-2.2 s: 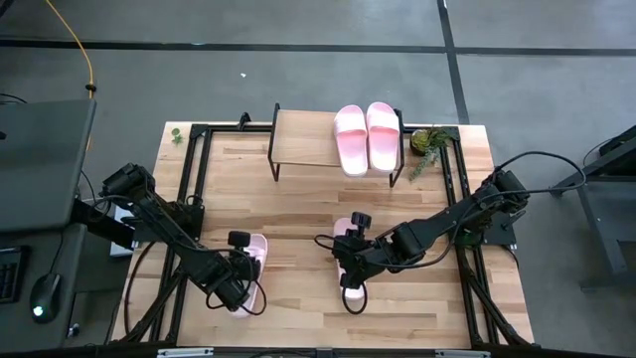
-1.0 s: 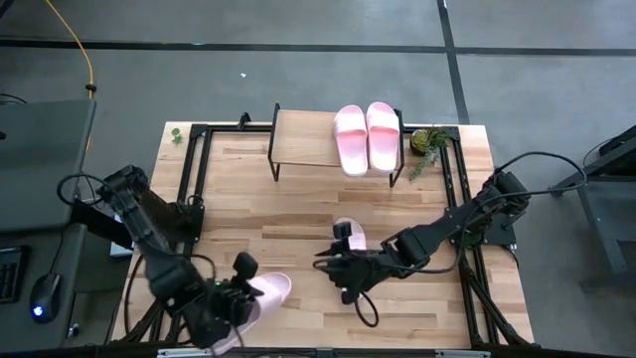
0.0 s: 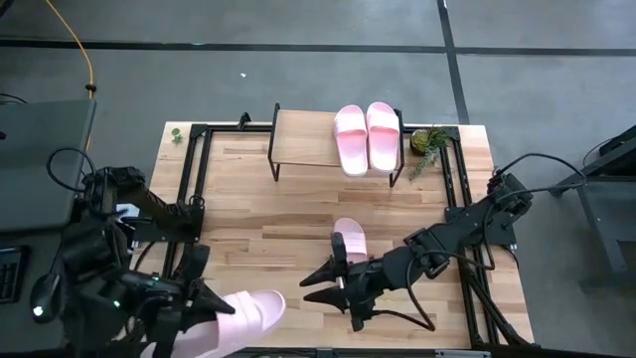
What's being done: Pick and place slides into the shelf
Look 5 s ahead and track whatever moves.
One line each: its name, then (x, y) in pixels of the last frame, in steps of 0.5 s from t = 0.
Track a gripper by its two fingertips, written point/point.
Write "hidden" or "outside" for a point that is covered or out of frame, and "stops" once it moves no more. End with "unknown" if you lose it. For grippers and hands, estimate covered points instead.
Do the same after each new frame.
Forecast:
pink slide sandal: (213, 333) (207, 342) (201, 355) (201, 356) (209, 355) (233, 344) (245, 333) (248, 330) (251, 330) (254, 329) (257, 326)
robot's left gripper: (234, 312)/(234, 314) (228, 325)/(228, 326) outside outside outside (248, 338)/(247, 340) (262, 324)/(261, 325) (262, 324)/(261, 326) (262, 326)/(261, 327) (281, 315)/(280, 316) (287, 303)/(286, 305)
robot's right gripper: (304, 298)/(301, 286) (304, 309)/(300, 297) (303, 319)/(298, 307) (304, 325)/(299, 312) (304, 322)/(296, 305) (307, 328)/(295, 304) (316, 342)/(304, 322) (314, 341)/(303, 320) (310, 331)/(301, 311) (317, 337)/(307, 320) (318, 338)/(308, 320)

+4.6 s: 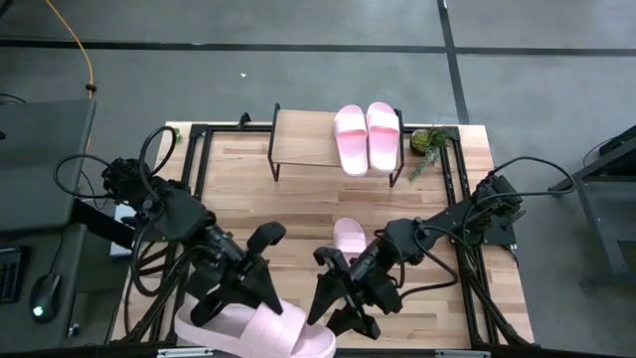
pink slide sandal: (254, 329) (258, 325) (261, 321) (264, 317) (260, 307) (257, 295) (256, 280) (261, 257) (274, 219) (287, 180) (293, 168)
robot's left gripper: (283, 313)/(281, 315) (290, 299)/(289, 301) (290, 299)/(289, 301) (288, 297)/(287, 299) (282, 286)/(279, 290) (273, 255)/(262, 278) (251, 219)/(239, 247) (234, 209)/(222, 235) (234, 213)/(221, 238) stops
robot's right gripper: (317, 337)/(307, 320) (318, 339)/(308, 321) (314, 333)/(307, 319) (306, 319)/(305, 316) (303, 316)/(302, 314) (297, 309)/(297, 308) (286, 300)/(285, 299) (281, 274)/(280, 272) (284, 240)/(284, 238) (293, 198)/(293, 197) (296, 184)/(296, 183)

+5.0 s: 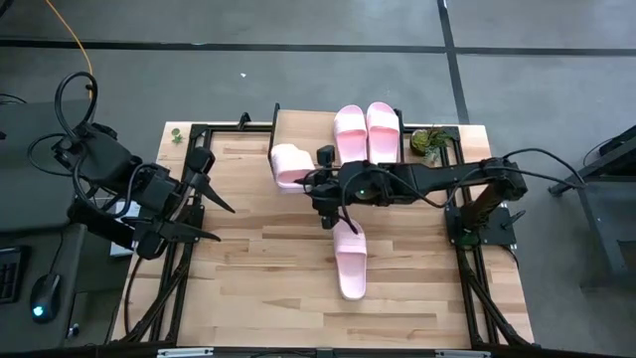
pink slide sandal: (293, 168) (330, 158) (338, 151) (333, 145) (329, 139) (325, 133) (326, 131) (325, 136) (327, 139) stops
robot's right gripper: (296, 184)/(296, 183) (337, 173)/(337, 172) (346, 172)/(346, 171) (336, 166)/(337, 165) (329, 158)/(329, 157) (325, 151)/(325, 150) (325, 149)/(326, 148) (325, 158)/(325, 157) (328, 156)/(328, 155) (329, 160)/(330, 157) (327, 166)/(330, 153)

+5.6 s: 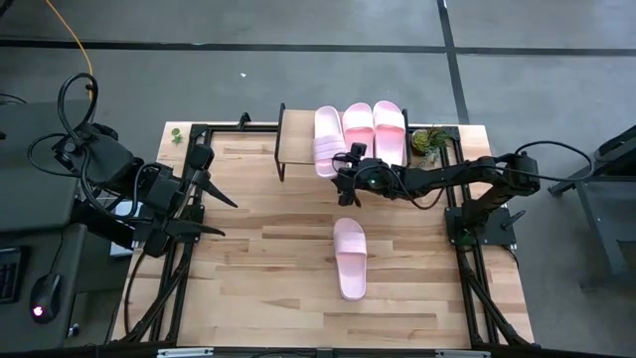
robot's right gripper: (328, 174)/(332, 158) (326, 174)/(329, 158) (331, 181)/(333, 165) (330, 186)/(332, 170) (328, 189)/(330, 173) (324, 203)/(324, 186) (325, 196)/(326, 180) (326, 193)/(328, 176) (329, 184)/(332, 168) (322, 199)/(322, 182) (327, 192)/(329, 175)

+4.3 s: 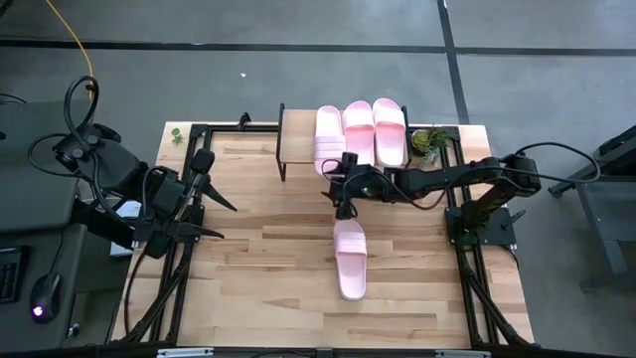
robot's left gripper: (236, 213)/(225, 236) (236, 213)/(225, 236) (236, 213)/(225, 236) (236, 213)/(225, 236) (236, 213)/(225, 236) (245, 223)/(235, 244) (271, 247)/(262, 266) (278, 255)/(270, 273) (285, 263)/(277, 280) stops
robot's right gripper: (322, 191)/(323, 174) (326, 196)/(327, 179) (329, 186)/(332, 170) (325, 190)/(327, 173) (320, 210)/(320, 192) (324, 230)/(324, 212) (331, 235)/(333, 217) (347, 239)/(350, 221) (353, 249)/(356, 233) (354, 256)/(357, 241) (356, 257)/(358, 242)

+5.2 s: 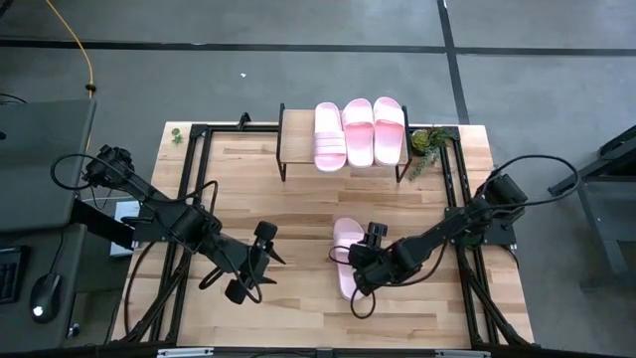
pink slide sandal: (350, 259) (350, 258) (350, 257) (351, 257) (351, 256) (348, 250) (344, 241) (336, 248) (330, 267) (338, 277) (343, 276)
robot's left gripper: (284, 265)/(277, 281) (285, 265)/(277, 281) (285, 265)/(277, 281) (285, 265)/(277, 281) (285, 265)/(277, 281) (284, 263)/(276, 280) (275, 255)/(266, 272) (262, 245)/(253, 263) (246, 248)/(234, 266) (224, 274)/(206, 289) (224, 264)/(212, 283)
robot's right gripper: (356, 257)/(358, 243) (355, 261)/(359, 248) (350, 246)/(355, 234) (351, 243)/(354, 237) (351, 240)/(351, 240) (351, 231)/(351, 231) (350, 220)/(350, 220) (333, 223)/(333, 223) (324, 249)/(324, 249) (332, 264)/(332, 264) (339, 261)/(339, 261)

